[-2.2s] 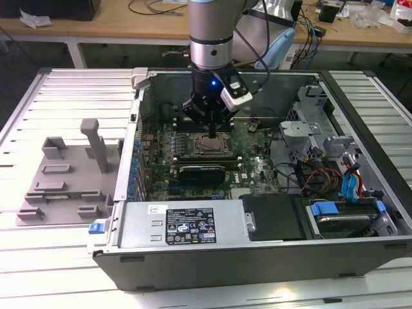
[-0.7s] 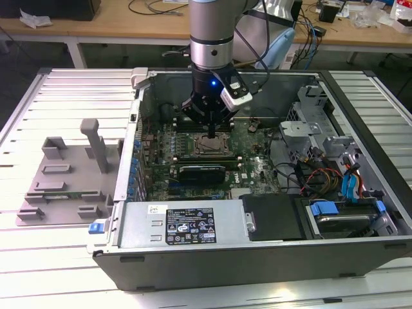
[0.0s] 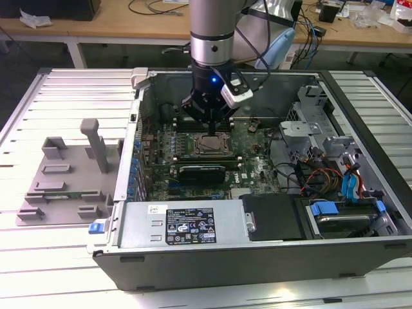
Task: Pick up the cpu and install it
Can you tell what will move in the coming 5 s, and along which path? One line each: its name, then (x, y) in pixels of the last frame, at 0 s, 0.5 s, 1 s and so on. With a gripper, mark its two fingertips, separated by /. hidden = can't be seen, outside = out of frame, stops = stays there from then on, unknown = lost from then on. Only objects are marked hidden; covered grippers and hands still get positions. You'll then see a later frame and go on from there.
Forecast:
gripper: (212, 135)/(212, 135) (212, 131)/(212, 131) (213, 129)/(212, 129) (214, 136)/(213, 136) (214, 140)/(214, 140) (210, 145)/(209, 145) (207, 148)/(207, 148) (207, 148)/(207, 148) (207, 148)/(207, 148) (206, 149)/(205, 149) (204, 150)/(203, 150)

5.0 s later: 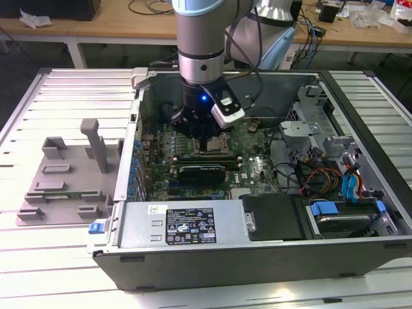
gripper: (204, 150)/(203, 150) (202, 151)/(202, 151) (201, 152)/(201, 152) (199, 152)/(199, 152) (199, 153)/(199, 153) (199, 153)/(198, 153) (197, 154)/(197, 154) stops

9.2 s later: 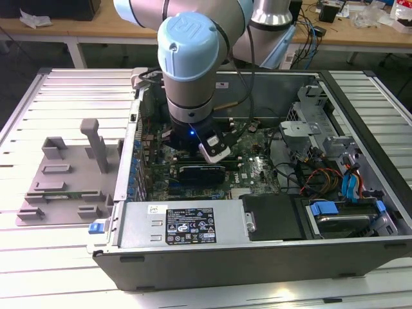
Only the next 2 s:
gripper: (193, 155)/(193, 155) (193, 154)/(193, 154) (193, 148)/(193, 148) (200, 150)/(200, 150) (203, 143)/(203, 143)

